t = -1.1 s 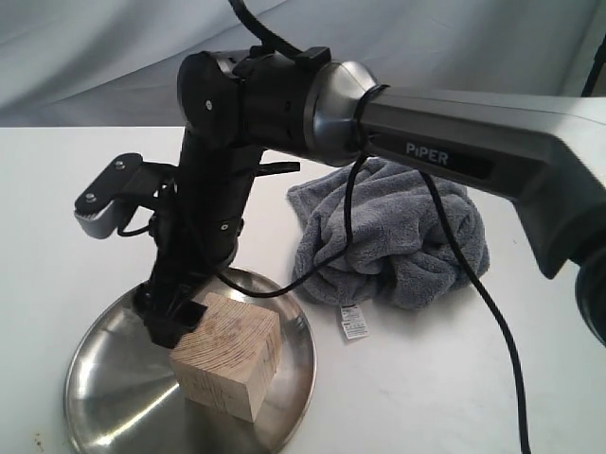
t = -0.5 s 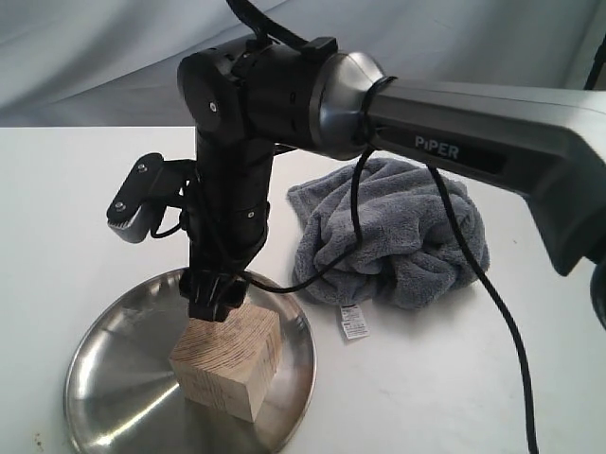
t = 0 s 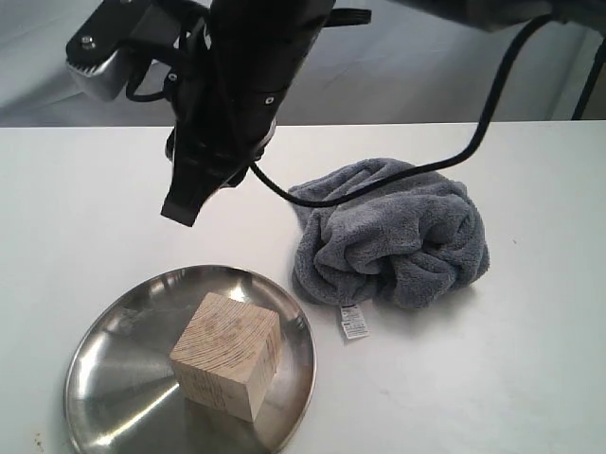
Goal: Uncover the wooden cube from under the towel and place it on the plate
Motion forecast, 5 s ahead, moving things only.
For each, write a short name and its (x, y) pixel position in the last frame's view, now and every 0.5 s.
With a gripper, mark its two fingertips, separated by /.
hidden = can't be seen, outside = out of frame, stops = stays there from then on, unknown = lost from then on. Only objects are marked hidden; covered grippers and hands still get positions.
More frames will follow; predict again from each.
robot's right gripper: (190, 196)/(204, 168) (180, 167)/(250, 76) outside outside (592, 135)/(592, 134) (583, 187)/(583, 187) outside outside outside outside outside

